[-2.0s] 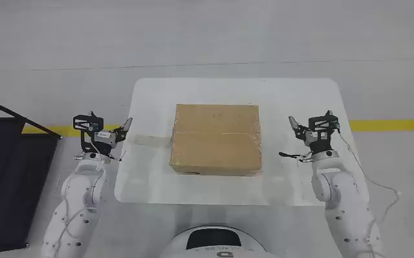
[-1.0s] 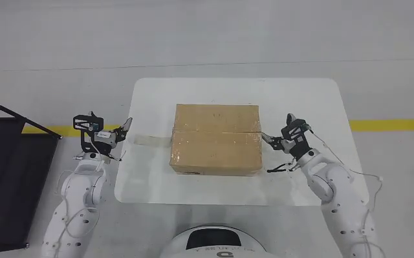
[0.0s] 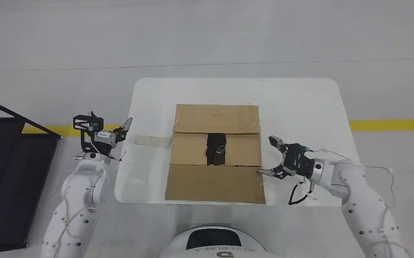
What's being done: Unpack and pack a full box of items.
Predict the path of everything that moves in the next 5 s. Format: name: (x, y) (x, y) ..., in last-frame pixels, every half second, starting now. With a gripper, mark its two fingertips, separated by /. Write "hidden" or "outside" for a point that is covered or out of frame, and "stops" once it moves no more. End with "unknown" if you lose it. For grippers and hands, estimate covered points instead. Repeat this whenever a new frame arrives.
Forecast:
robot's right gripper: (257, 174)/(269, 137) (259, 171)/(272, 134) (269, 165)/(289, 128) (255, 137)/(281, 112) (258, 117)/(287, 98) (249, 99)/(279, 86) (246, 99)/(271, 87) (246, 99)/(270, 87) (222, 139)/(226, 111) (206, 155)/(206, 134) (189, 143)/(196, 142)

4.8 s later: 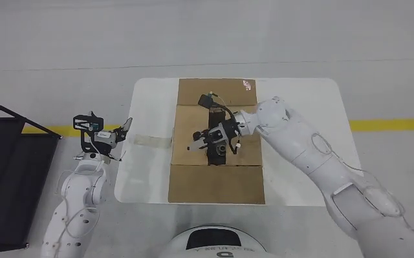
robot's left gripper: (90, 114)/(133, 120) (90, 114)/(133, 120) (90, 114)/(133, 120) (90, 114)/(133, 120) (90, 114)/(133, 120) (90, 114)/(133, 120) (90, 114)/(133, 120) (90, 114)/(133, 120) (90, 114)/(133, 120) (61, 124)/(105, 123) (58, 121)/(106, 123)
robot's right gripper: (189, 149)/(195, 141) (189, 142)/(195, 143) (200, 131)/(203, 136) (205, 132)/(209, 141) (205, 127)/(206, 142) (204, 125)/(210, 142) (201, 118)/(201, 137) (179, 121)/(183, 136) (173, 121)/(177, 136) (154, 123)/(170, 141) (148, 128)/(170, 148)

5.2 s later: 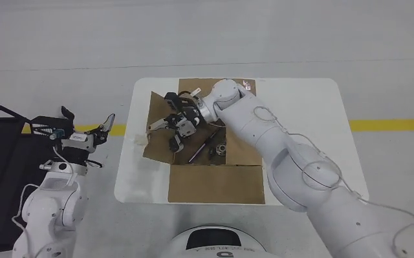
robot's left gripper: (62, 110)/(116, 117) (89, 102)/(145, 118) (117, 100)/(168, 118) (86, 109)/(136, 116) (74, 127)/(117, 130) (87, 126)/(127, 135) (92, 129)/(132, 139) (92, 129)/(132, 139) (92, 129)/(132, 139) (92, 129)/(132, 139) (67, 132)/(110, 135)
robot's right gripper: (149, 126)/(171, 149) (180, 88)/(182, 116) (219, 97)/(206, 120) (219, 97)/(206, 120) (202, 87)/(203, 113) (187, 90)/(196, 116) (198, 97)/(207, 119) (187, 110)/(205, 130) (195, 105)/(214, 127) (175, 83)/(186, 112) (140, 89)/(163, 115)

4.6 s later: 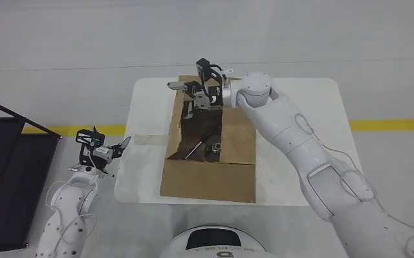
cardboard box: (211, 137) (211, 137) (210, 137) (210, 137) (222, 136) (228, 135) stops
purple and black rod: (202, 141) (202, 141) (202, 141) (202, 141) (210, 141) (217, 141) stops
metal flange: (217, 148) (217, 148) (217, 148) (217, 148) (224, 148) (230, 146) stops
robot's left gripper: (92, 128)/(132, 139) (63, 132)/(107, 135) (90, 116)/(136, 133) (120, 120)/(158, 138) (145, 124)/(178, 143) (145, 119)/(180, 136) (127, 113)/(166, 126) (163, 105)/(198, 128) (169, 108)/(201, 133) (208, 112)/(224, 144) (231, 112)/(243, 146)
robot's right gripper: (169, 83)/(181, 112) (140, 92)/(165, 116) (141, 93)/(164, 119) (161, 62)/(171, 95) (225, 48)/(210, 75) (270, 80)/(239, 95) (289, 79)/(261, 98) (291, 89)/(270, 111) (294, 89)/(273, 109) (293, 99)/(274, 120) (291, 102)/(272, 125)

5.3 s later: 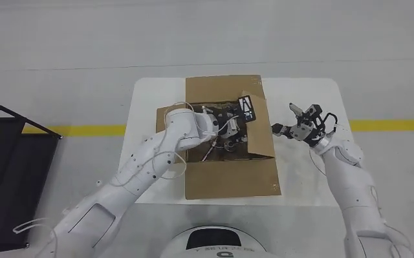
robot's left gripper: (241, 104)/(252, 142) (272, 101)/(280, 143) (283, 106)/(290, 145) (239, 70)/(259, 104) (165, 88)/(191, 121) (151, 98)/(177, 124) (142, 104)/(167, 127) stops
robot's right gripper: (292, 103)/(271, 127) (404, 126)/(341, 130) (403, 133)/(339, 138) (353, 109)/(308, 125) (293, 96)/(279, 126) (296, 88)/(276, 116) (270, 87)/(260, 117) (270, 87)/(260, 117) (232, 105)/(245, 132) (228, 106)/(244, 133) (235, 122)/(257, 140)

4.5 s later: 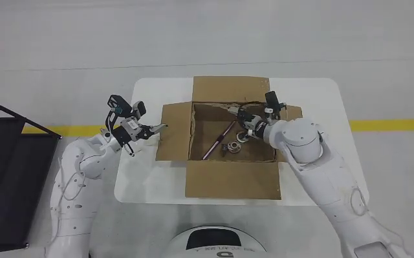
cardboard box: (233, 135) (230, 135) (227, 135) (224, 135) stops
metal flange: (234, 147) (232, 146) (229, 146) (227, 146) stops
metal ring: (242, 137) (239, 135) (236, 134) (233, 134) (232, 135) (232, 135) (232, 135) hidden hidden hidden hidden
robot's right gripper: (228, 106)/(244, 133) (235, 122)/(257, 140) (241, 131)/(251, 137) (234, 121)/(246, 127) (229, 112)/(254, 129) (227, 111)/(257, 130) (227, 111)/(256, 130) (202, 126)/(237, 131) (219, 128)/(235, 127) (224, 131)/(239, 131) (230, 133)/(241, 133)

